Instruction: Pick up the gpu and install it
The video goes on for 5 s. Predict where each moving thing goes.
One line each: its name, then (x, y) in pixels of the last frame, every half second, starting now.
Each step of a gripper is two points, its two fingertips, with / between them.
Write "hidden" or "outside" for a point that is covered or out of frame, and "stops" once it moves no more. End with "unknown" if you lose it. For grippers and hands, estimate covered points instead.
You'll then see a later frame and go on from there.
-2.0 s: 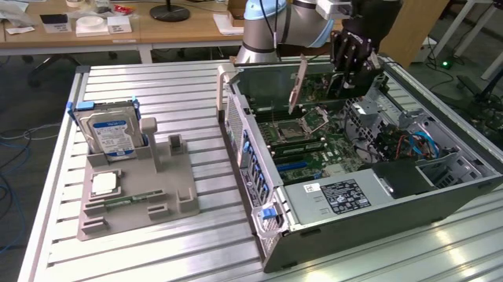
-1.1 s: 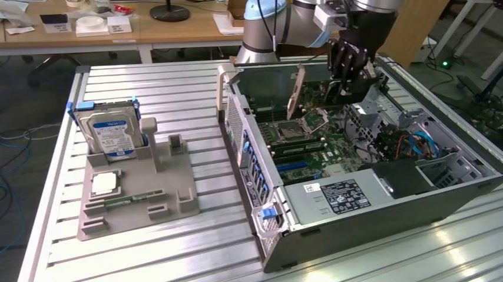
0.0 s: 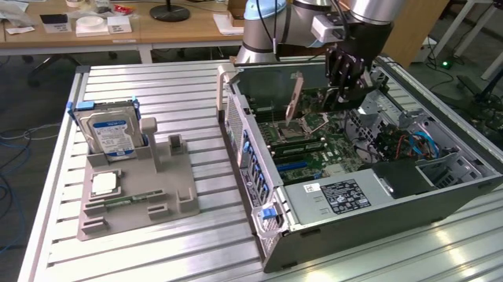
graphics card with metal bracket: (327, 99) (323, 102) (323, 104) (322, 107) (316, 109) (316, 112) (315, 115) (312, 118) (310, 121) (309, 125) (307, 127)
gripper: (331, 102)/(335, 108) (327, 104)/(331, 110) (326, 106)/(330, 112) (327, 109)/(331, 115) (320, 112)/(325, 118) (322, 115)/(326, 122) (320, 118)/(324, 125) (316, 121)/(320, 127) (316, 125)/(320, 131) (314, 128)/(318, 135) (312, 131)/(315, 138)

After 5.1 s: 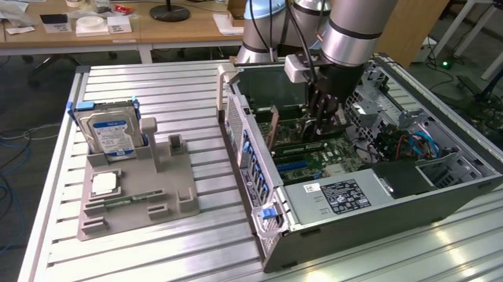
graphics card with metal bracket: (307, 128) (305, 132) (303, 135) (302, 137) (301, 139) (300, 141) (299, 143) (299, 143) (298, 144) (298, 145) (296, 148)
gripper: (311, 132)/(315, 139) (310, 136)/(313, 142) (305, 139)/(309, 146) (304, 142)/(307, 149) (303, 145)/(307, 151) (303, 145)/(307, 152) (303, 145)/(307, 152) (303, 145)/(307, 152) (303, 146)/(306, 152) (301, 147)/(304, 154) (300, 150)/(303, 156)

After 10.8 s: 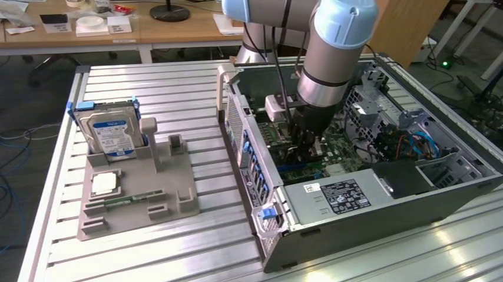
gripper: (294, 157)/(297, 164) (293, 158)/(296, 165) (293, 159)/(296, 166) (293, 160)/(296, 166) (293, 160)/(295, 167) (292, 161)/(295, 168) (292, 161)/(295, 168) (292, 158)/(296, 168) (293, 156)/(298, 165) (295, 150)/(300, 160) (297, 144)/(302, 154)

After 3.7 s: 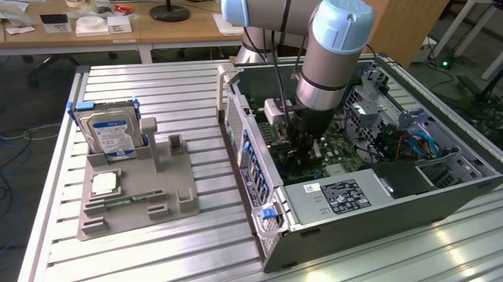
gripper: (292, 158)/(297, 167) (294, 154)/(298, 163) (296, 148)/(301, 157) (298, 143)/(303, 152) (298, 143)/(302, 152) (300, 147)/(301, 149) stops

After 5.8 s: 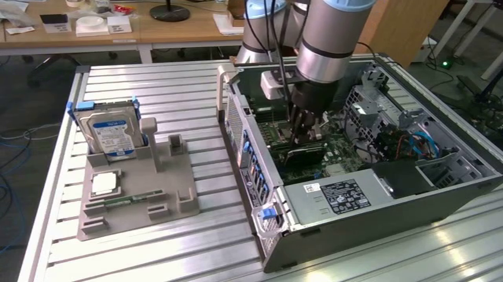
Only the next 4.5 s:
gripper: (293, 147)/(293, 147) (291, 148)/(291, 148) (288, 149)/(288, 149) (283, 150)/(283, 150) (281, 150)/(281, 150) stops

